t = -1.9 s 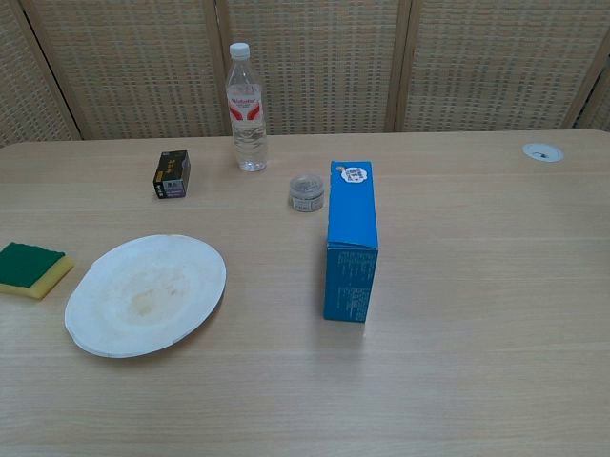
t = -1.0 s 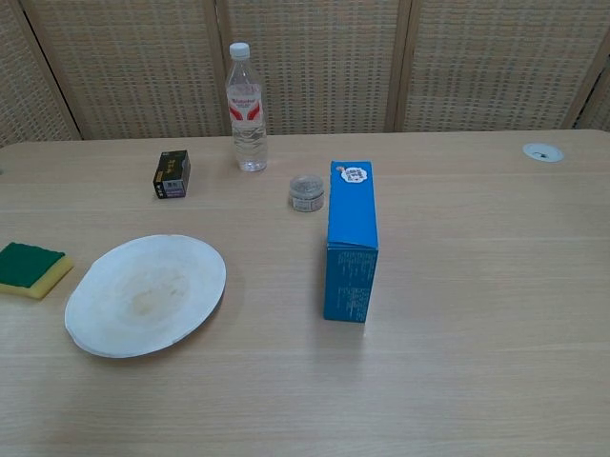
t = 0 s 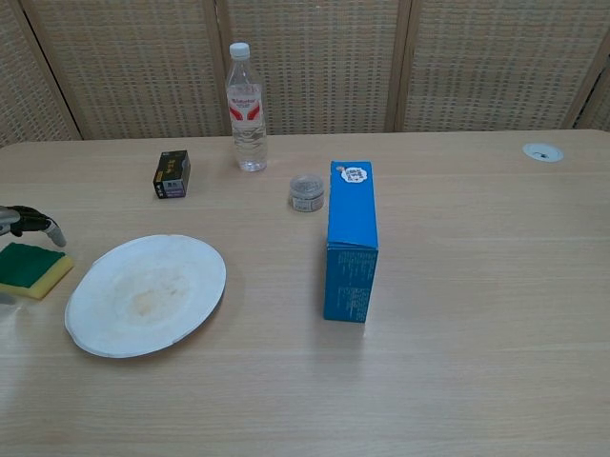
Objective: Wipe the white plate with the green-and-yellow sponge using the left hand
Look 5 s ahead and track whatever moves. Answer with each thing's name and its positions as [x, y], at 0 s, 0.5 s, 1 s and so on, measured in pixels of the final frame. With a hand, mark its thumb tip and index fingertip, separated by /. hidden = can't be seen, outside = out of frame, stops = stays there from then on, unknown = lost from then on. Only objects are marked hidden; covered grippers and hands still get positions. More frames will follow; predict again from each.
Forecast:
green-and-yellow sponge: [30, 270] [30, 271] [27, 270] [54, 233] [114, 240] [130, 273] [138, 297] [145, 281] [144, 282] [143, 300] [137, 272]
left robot hand: [12, 301]/[63, 244] [19, 289]/[55, 250] [26, 289]/[51, 250] [56, 245]/[76, 206] [115, 243]/[128, 201] [135, 272]/[142, 234] [148, 301]/[156, 264] [156, 288]/[158, 255] [153, 296]/[159, 263] [152, 323]/[162, 290] [148, 295]/[155, 262]

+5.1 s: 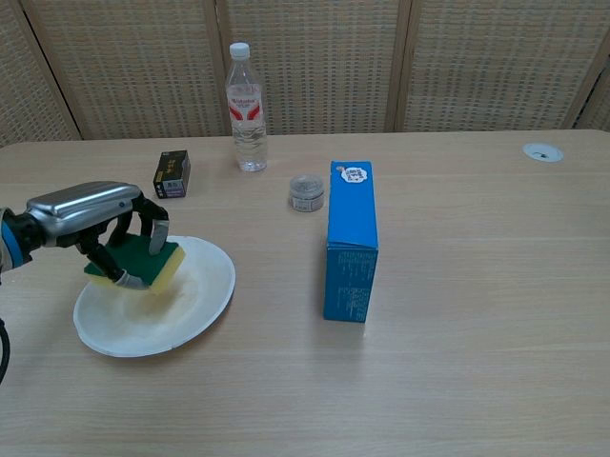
green-and-yellow sponge: [135, 264] [126, 278] [138, 296] [156, 265] [163, 280] [176, 286] [201, 272] [209, 291] [175, 275] [85, 233] [40, 243]
white plate: [154, 296] [154, 297] [158, 296] [170, 296] [170, 296] [173, 296] [179, 296] stops
left robot hand: [147, 287]/[153, 253] [135, 301]/[145, 269] [150, 323]/[159, 290] [167, 283]/[169, 252] [179, 290]/[173, 260] [193, 300]/[187, 268] [219, 284]/[209, 253] [228, 302]/[218, 273] [194, 287]/[185, 259] [105, 248]/[98, 220] [45, 256]/[67, 196]

